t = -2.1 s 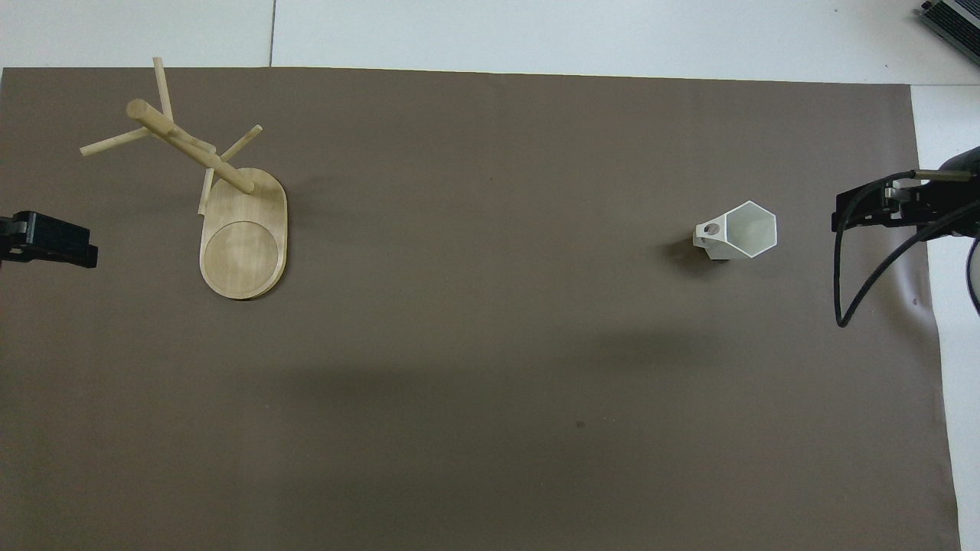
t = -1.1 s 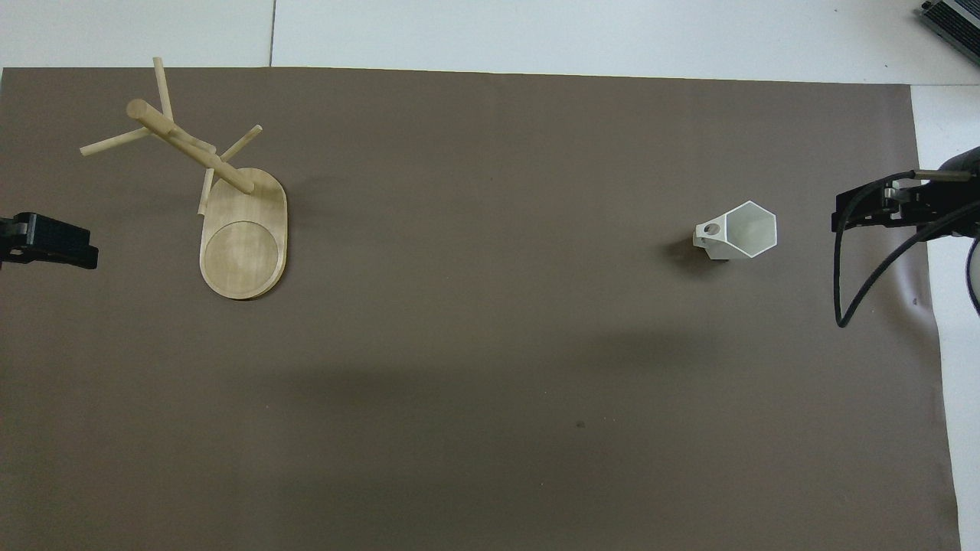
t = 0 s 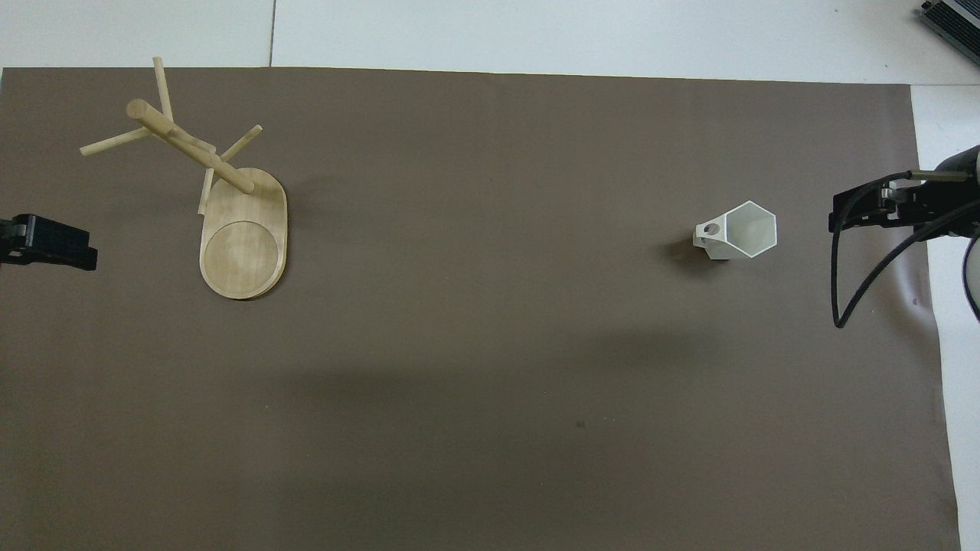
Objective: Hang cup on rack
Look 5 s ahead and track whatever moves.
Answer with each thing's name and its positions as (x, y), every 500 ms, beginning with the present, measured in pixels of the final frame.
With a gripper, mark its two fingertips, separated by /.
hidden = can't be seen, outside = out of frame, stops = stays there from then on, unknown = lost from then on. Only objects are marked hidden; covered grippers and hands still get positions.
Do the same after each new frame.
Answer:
robot's right gripper: (916, 232)/(836, 223) (910, 229)/(831, 222) (897, 221)/(821, 216) (857, 219)/(789, 214) (829, 222)/(766, 218) (815, 219)/(755, 217) (805, 218)/(747, 216) (794, 220)/(738, 219) (791, 221)/(736, 219) (791, 220)/(736, 218) (782, 219)/(742, 218)

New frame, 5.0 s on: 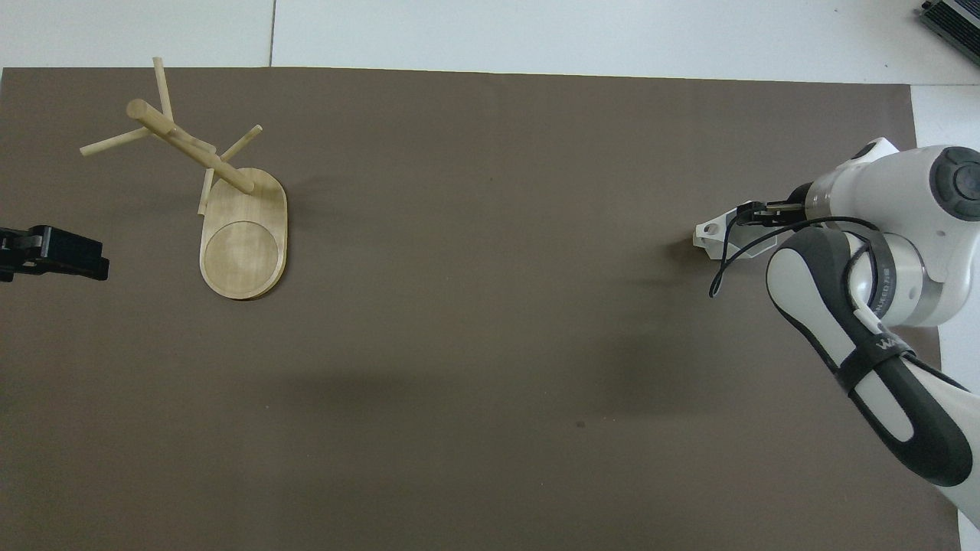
white hexagonal cup: (737, 231) (736, 229) (735, 224) (735, 223) (740, 223) (734, 216) (698, 204) (636, 200) (555, 208) (496, 203) (408, 211)
robot's left gripper: (98, 269)/(8, 271) (98, 269)/(9, 271) (98, 269)/(8, 272) (97, 269)/(7, 272) (95, 269)/(5, 272) (93, 270)/(2, 273) (92, 270)/(1, 273) (111, 262)/(21, 275) (140, 235)/(63, 272) (168, 219)/(111, 278) (200, 214)/(169, 292)
robot's right gripper: (782, 219)/(741, 218) (771, 219)/(749, 219) (761, 218)/(759, 218) (761, 218)/(759, 218) (766, 218)/(763, 218) (773, 211)/(770, 211) (729, 195)/(726, 194) (667, 193)/(664, 192) (588, 207)/(585, 206) (529, 203)/(527, 202) (448, 217)/(446, 215)

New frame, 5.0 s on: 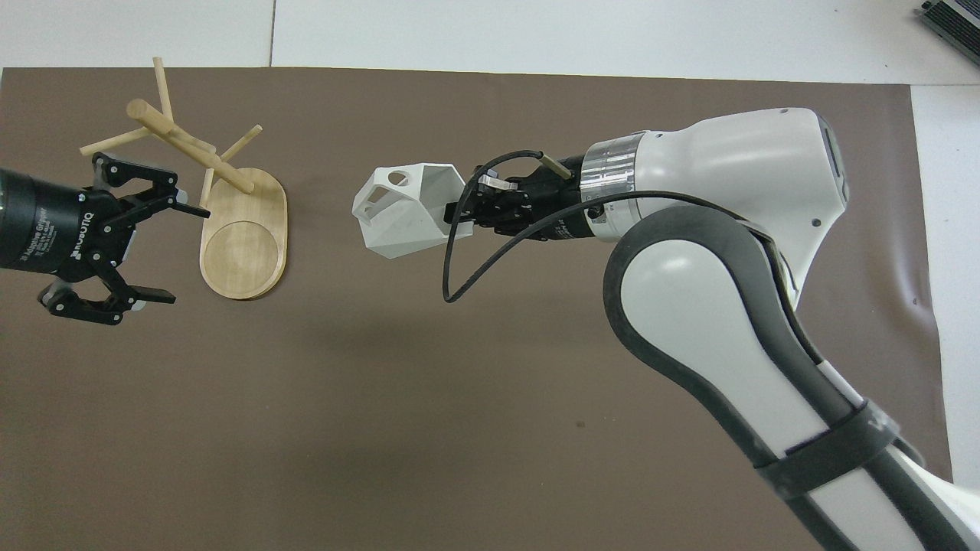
white hexagonal cup: (412, 210) (350, 225) (304, 231) (290, 235) (285, 235) (280, 237) (271, 245) (271, 244) (267, 243) (256, 236) (244, 216)
robot's left gripper: (199, 214)/(166, 292) (223, 225)/(210, 306) (248, 242)/(243, 315) (253, 240)/(250, 314) (257, 235)/(254, 309) (255, 225)/(254, 300) (260, 221)/(260, 296) (258, 222)/(259, 297) (261, 235)/(261, 292) (248, 230)/(249, 286) (231, 214)/(238, 269)
robot's right gripper: (452, 216)/(449, 214) (390, 237)/(387, 236) (347, 242)/(344, 240) (333, 243)/(330, 241) (331, 246)/(328, 245) (328, 248)/(325, 246) (318, 254)/(315, 252) (319, 254)/(316, 252) (319, 253)/(316, 251) (325, 257)/(307, 248) (350, 264)/(298, 235)

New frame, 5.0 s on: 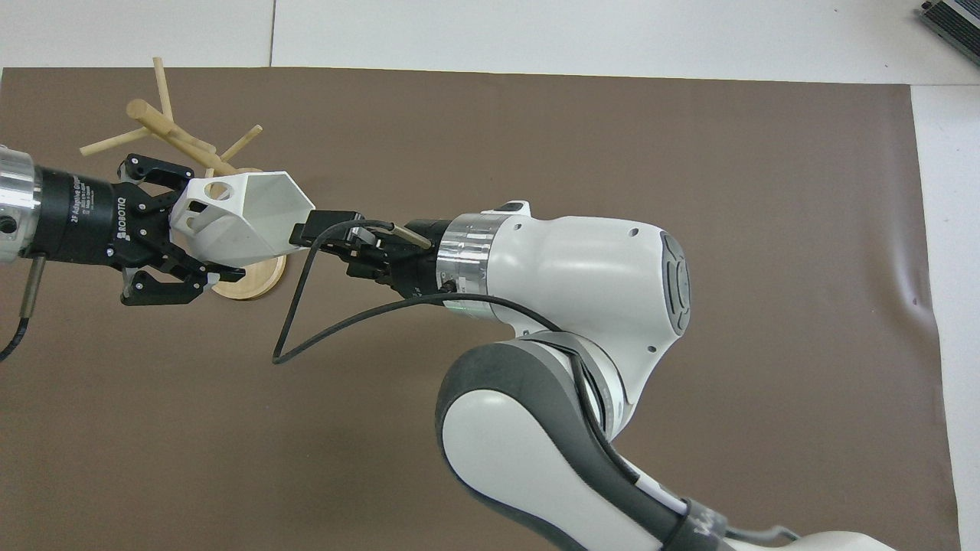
white hexagonal cup: (245, 217) (234, 189) (234, 176) (241, 168) (256, 163) (250, 150) (239, 149) (229, 150) (221, 150) (218, 150) (202, 143)
robot's left gripper: (232, 215)/(238, 270) (216, 194)/(233, 243) (215, 188)/(239, 229) (219, 186)/(248, 219) (240, 185)/(271, 212) (231, 173)/(266, 197) (223, 177)/(260, 195) (216, 179)/(254, 191) (211, 182)/(249, 187) (213, 182)/(251, 185) (203, 184)/(254, 192)
robot's right gripper: (348, 264)/(298, 236) (359, 260)/(301, 226) (429, 219)/(374, 193) (549, 188)/(496, 181) (661, 194)/(603, 204) (747, 200)/(685, 210) (797, 211)/(728, 223) (844, 212)/(769, 222) (863, 212)/(786, 216) stops

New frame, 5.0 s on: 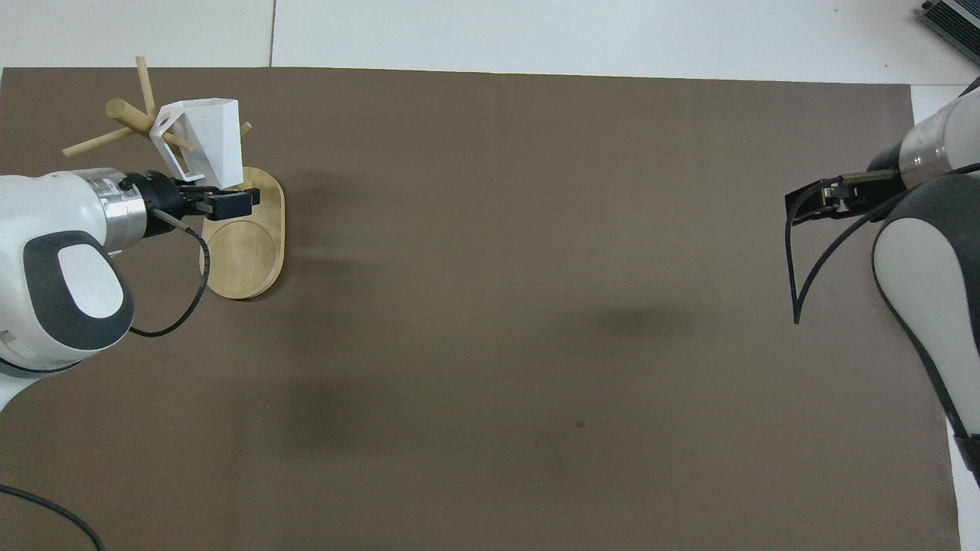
white hexagonal cup: (201, 142) (222, 150) stops
robot's left gripper: (202, 185)/(254, 193) (198, 187)/(250, 200) (193, 190)/(244, 208) (184, 195)/(230, 231) (176, 205)/(202, 267) (181, 218)/(156, 290) (169, 246)/(102, 294) (156, 257)/(77, 278) (134, 261)/(49, 270) (128, 265)/(42, 269) (125, 265)/(39, 268)
robot's right gripper: (870, 214)/(793, 217) (869, 214)/(793, 217) (869, 214)/(793, 217) (869, 214)/(793, 217) (869, 214)/(793, 217) (869, 214)/(793, 217) (869, 214)/(793, 217) (869, 213)/(793, 217) (877, 213)/(799, 217) (894, 216)/(813, 219) (895, 227)/(817, 225)

